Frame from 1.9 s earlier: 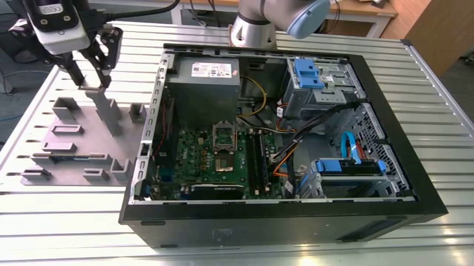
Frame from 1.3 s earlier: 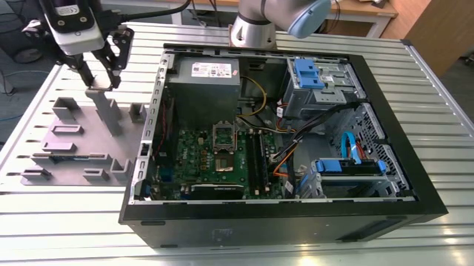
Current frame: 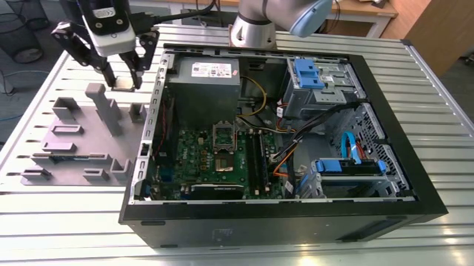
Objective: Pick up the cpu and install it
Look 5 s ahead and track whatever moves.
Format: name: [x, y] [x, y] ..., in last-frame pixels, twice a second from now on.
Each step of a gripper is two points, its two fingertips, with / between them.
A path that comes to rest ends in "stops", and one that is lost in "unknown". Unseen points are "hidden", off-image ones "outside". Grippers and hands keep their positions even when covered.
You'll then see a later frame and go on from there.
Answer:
square silver CPU chip: [124, 83] [133, 84] [142, 84] [150, 84] [161, 85] [171, 85] [182, 86] [192, 86] [202, 86] [207, 86] [208, 87]
gripper: [140, 91]/[117, 90] [148, 91]/[125, 90] [156, 91]/[134, 90] [166, 91]/[143, 90] [176, 91]/[153, 90] [186, 91]/[164, 90] [196, 91]/[175, 90] [207, 91]/[185, 91] [215, 91]/[194, 91] [220, 92]/[199, 91] [220, 92]/[199, 91]

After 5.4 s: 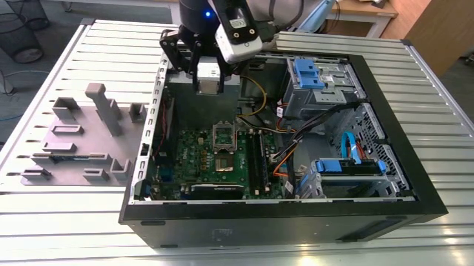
square silver CPU chip: [209, 87] [209, 88] [210, 89] [210, 90] [210, 91] [210, 94] [210, 98] [210, 102] [210, 106] [211, 109] [214, 113]
gripper: [221, 92]/[199, 91] [222, 94]/[200, 93] [222, 94]/[201, 93] [222, 94]/[201, 93] [222, 95]/[201, 94] [223, 97]/[201, 97] [223, 99]/[201, 99] [223, 104]/[201, 103] [223, 110]/[202, 109] [224, 115]/[203, 115] [229, 118]/[208, 118]

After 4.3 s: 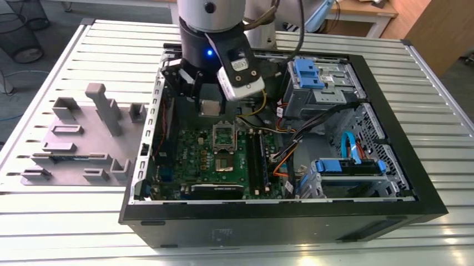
square silver CPU chip: [210, 108] [213, 111] [215, 115] [217, 118] [220, 122] [221, 124] [221, 125] [221, 126] [221, 127] [221, 129] [222, 132]
gripper: [223, 113]/[202, 113] [227, 117]/[206, 117] [232, 120]/[211, 119] [233, 123]/[213, 123] [233, 127]/[213, 127] [234, 128]/[213, 128] [233, 130]/[213, 130] [233, 131]/[213, 131] [233, 131]/[213, 131] [234, 134]/[214, 133] [235, 136]/[216, 136]

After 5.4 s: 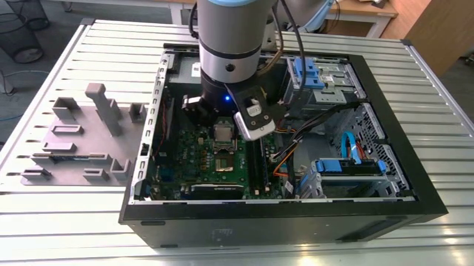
square silver CPU chip: [223, 134] [223, 135] [223, 135] [224, 136] [224, 137] [224, 138] [224, 139] [224, 141] [224, 143] stops
gripper: [235, 138]/[216, 138] [235, 140]/[216, 140] [235, 140]/[216, 140] [235, 141]/[216, 140] [235, 141]/[216, 140] [235, 142]/[216, 142] [236, 143]/[217, 143] [236, 145]/[218, 145] [236, 148]/[218, 148] [236, 150]/[218, 150] [236, 152]/[218, 152]

